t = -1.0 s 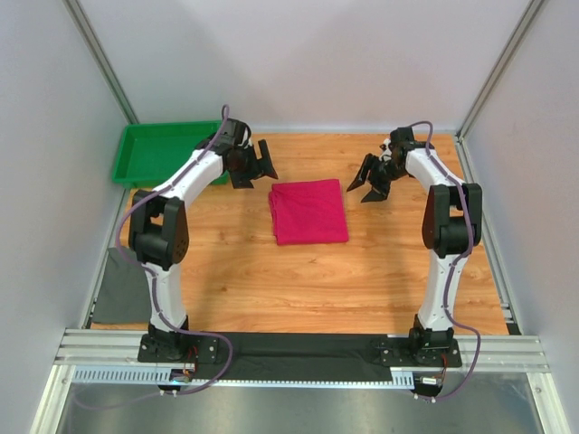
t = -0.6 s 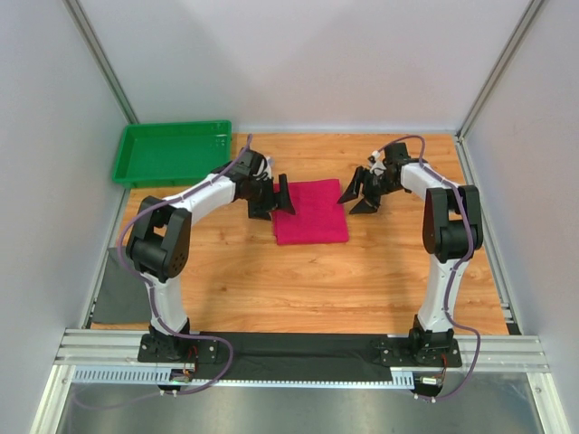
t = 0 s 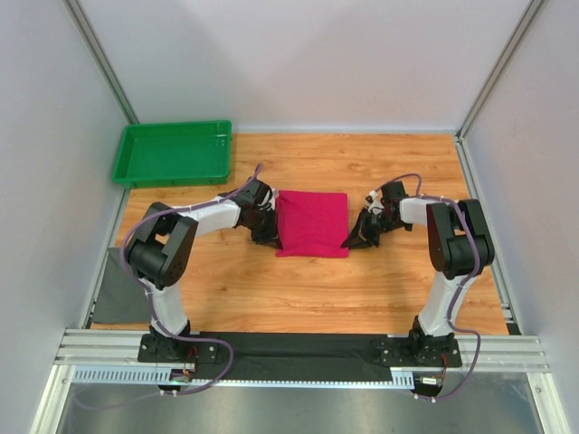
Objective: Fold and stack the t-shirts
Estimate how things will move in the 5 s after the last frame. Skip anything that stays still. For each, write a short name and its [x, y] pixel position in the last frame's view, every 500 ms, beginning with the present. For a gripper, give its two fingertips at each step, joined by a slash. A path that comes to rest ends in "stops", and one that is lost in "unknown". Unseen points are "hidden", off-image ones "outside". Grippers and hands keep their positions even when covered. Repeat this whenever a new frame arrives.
folded magenta t-shirt: [312, 224] [313, 252] [313, 258] [313, 258] [312, 256] [309, 251] [307, 249] [307, 249] [307, 249] [294, 250] [252, 248]
robot's left gripper: [282, 248]/[282, 248] [259, 262]/[273, 262] [275, 220]/[288, 220] [281, 222]/[287, 222] [282, 220]/[282, 220] [267, 219]/[267, 219] [246, 220]/[269, 218] [262, 229]/[284, 225] [276, 229]/[282, 228] [260, 233]/[260, 233] [209, 235]/[209, 235]
robot's right gripper: [342, 247]/[342, 247] [348, 249]/[361, 258] [344, 223]/[357, 231] [345, 226]/[352, 230] [349, 227]/[349, 227] [342, 220]/[342, 220] [342, 211]/[353, 217] [349, 222]/[361, 228] [350, 231]/[361, 237] [352, 242]/[362, 248] [350, 254]/[361, 260]

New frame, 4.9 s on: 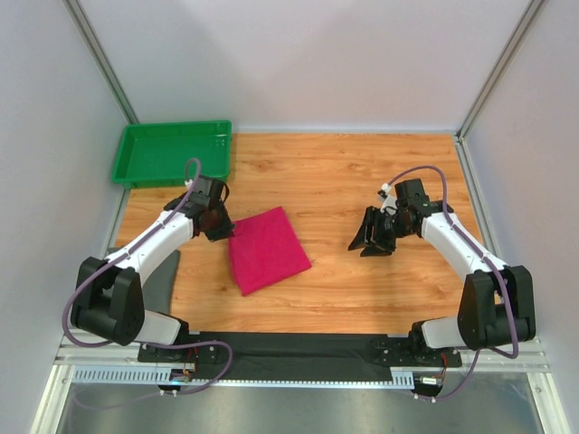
folded magenta t-shirt: [267, 250] [205, 242] [184, 247] [160, 243] [151, 238] [150, 259] [145, 278] [141, 286] stops
robot's left gripper: [231, 234]/[231, 234] [181, 221]/[181, 221] [156, 221]/[156, 221] [137, 217]/[137, 217] [125, 209]/[125, 209] [120, 243]/[120, 243] [113, 274]/[113, 274] [95, 310]/[110, 280] [148, 271]/[165, 252] [168, 247]/[183, 234] [228, 255]/[249, 243]
robot's right gripper: [350, 248]/[360, 254] [351, 257]/[362, 262] [351, 257]/[361, 262] [351, 265]/[361, 271] [351, 265]/[361, 270] [350, 265]/[360, 270] [347, 271]/[357, 275] [343, 276]/[354, 281] [342, 276]/[352, 280] [339, 272]/[350, 276] [339, 270]/[349, 275]

